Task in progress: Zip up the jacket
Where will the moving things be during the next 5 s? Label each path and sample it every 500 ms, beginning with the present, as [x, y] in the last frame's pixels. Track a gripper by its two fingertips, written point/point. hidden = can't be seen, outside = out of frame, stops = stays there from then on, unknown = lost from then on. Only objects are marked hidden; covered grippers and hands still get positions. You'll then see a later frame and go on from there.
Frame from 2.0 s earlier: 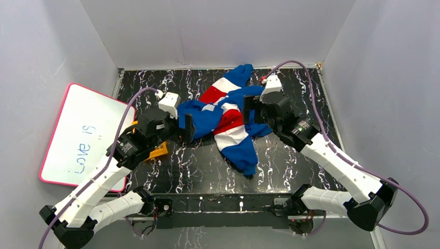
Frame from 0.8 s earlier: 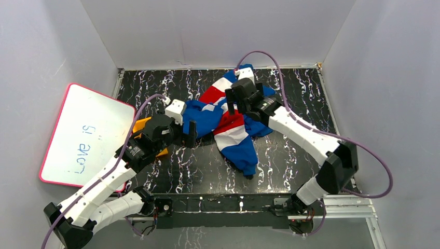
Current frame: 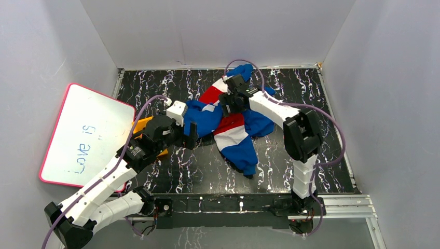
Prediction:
blue, red and white jacket: [228, 119] [229, 121] [228, 129] [227, 133] [227, 133] [227, 133] [227, 133] [229, 134] [233, 136] [241, 130] [239, 118]
robot's left gripper: [178, 127]/[197, 135] [178, 127]/[197, 135] [183, 135]/[202, 139] [189, 143]/[207, 145] [192, 154]/[210, 154] [194, 162]/[211, 161] [201, 163]/[216, 159] [208, 159]/[222, 155] [217, 152]/[217, 152] [213, 134]/[213, 134] [204, 92]/[204, 92]
robot's right gripper: [226, 114]/[241, 109] [234, 119]/[234, 119] [234, 148]/[235, 148] [236, 146]/[251, 145] [218, 113]/[238, 107] [205, 116]/[222, 109] [208, 123]/[219, 119] [215, 122]/[216, 122] [220, 111]/[220, 111] [236, 84]/[236, 84] [262, 67]/[262, 66]

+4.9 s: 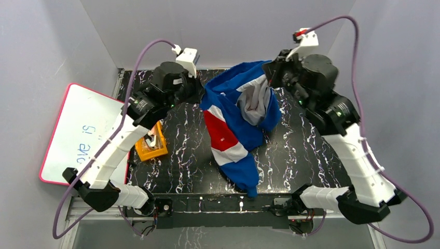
blue, red and white jacket: [241, 119] [233, 114] [229, 129] [228, 127] [225, 122] stops
robot's left gripper: [204, 90]/[204, 90] [202, 62]/[202, 62] [212, 91]/[212, 91] [204, 74]/[204, 74] [191, 81]/[204, 80] [183, 91]/[198, 91] [203, 135]/[218, 138] [208, 148]/[223, 151] [215, 151]/[218, 152] [217, 149]/[217, 149] [216, 160]/[216, 160]
robot's right gripper: [264, 66]/[264, 66] [281, 59]/[281, 59] [258, 86]/[259, 86] [253, 81]/[254, 81] [242, 80]/[258, 83] [255, 103]/[274, 107] [267, 122]/[287, 126] [270, 129]/[290, 134] stops

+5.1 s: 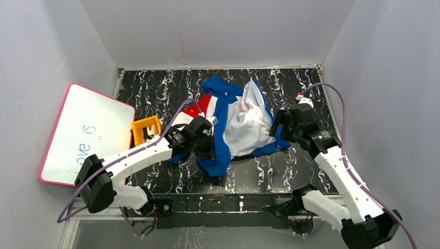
robot's left gripper: [216, 158]/[216, 158] [202, 167]/[202, 167] [201, 161]/[211, 162] [205, 177]/[218, 181] [202, 178]/[214, 183] [207, 177]/[207, 178] [206, 169]/[206, 169] [207, 153]/[207, 153] [201, 147]/[201, 147] stops
robot's right gripper: [270, 130]/[290, 135] [270, 130]/[290, 135] [270, 131]/[290, 136] [269, 132]/[289, 137] [270, 134]/[289, 139] [270, 134]/[289, 139] [269, 135]/[289, 139] [270, 138]/[290, 143] [275, 139]/[291, 144] [275, 140]/[288, 145] [275, 144]/[284, 147]

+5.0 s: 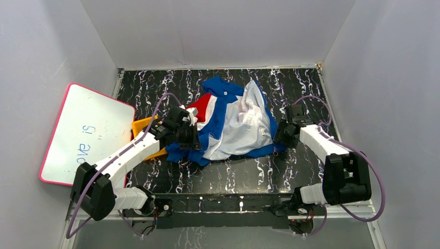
robot's left gripper: [201, 148]/[201, 148] [201, 148]/[201, 148] [204, 148]/[204, 148] [211, 148]/[211, 148] [216, 148]/[216, 148] [212, 165]/[212, 165] [205, 178]/[207, 177] [210, 174]/[217, 172] [214, 173]/[224, 173] [212, 177]/[224, 179] [212, 177]/[219, 178]
robot's right gripper: [275, 142]/[285, 146] [275, 145]/[279, 147] [272, 142]/[272, 142] [263, 133]/[263, 133] [255, 136]/[255, 136] [254, 141]/[254, 141] [253, 150]/[253, 150] stops

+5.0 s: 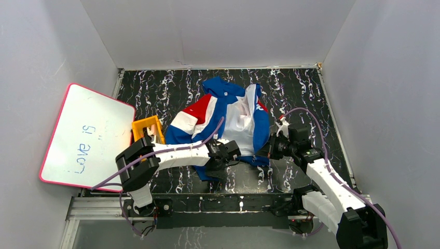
robot's left gripper: [214, 177]/[217, 178] [221, 172]/[221, 172] [221, 155]/[221, 155] [225, 152]/[225, 152] [228, 153]/[228, 153] [229, 156]/[229, 156] [230, 158]/[230, 158] [232, 159]/[232, 159] [233, 158]/[233, 158] [237, 156]/[237, 156] [238, 154]/[238, 154]
robot's right gripper: [256, 153]/[256, 153] [256, 153]/[256, 153] [249, 149]/[249, 149] [243, 147]/[243, 147] [236, 150]/[236, 150] [235, 152]/[235, 152] [235, 152]/[235, 152] [235, 150]/[235, 150] [236, 150]/[236, 150] [238, 149]/[238, 149] [240, 143]/[240, 143]

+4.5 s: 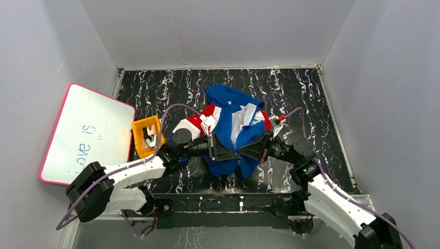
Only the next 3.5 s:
robot's left gripper: [236, 156]/[236, 156] [238, 153]/[238, 153] [238, 154]/[238, 154] [238, 158]/[238, 158] [238, 163]/[238, 163] [238, 163]/[238, 163] [233, 153]/[233, 153] [224, 147]/[224, 147]
robot's right gripper: [238, 149]/[238, 149] [240, 144]/[240, 144] [241, 143]/[241, 143] [242, 147]/[242, 146] [244, 149]/[247, 148] [248, 159]/[253, 153] [248, 158]/[255, 146] [245, 151]/[251, 134]

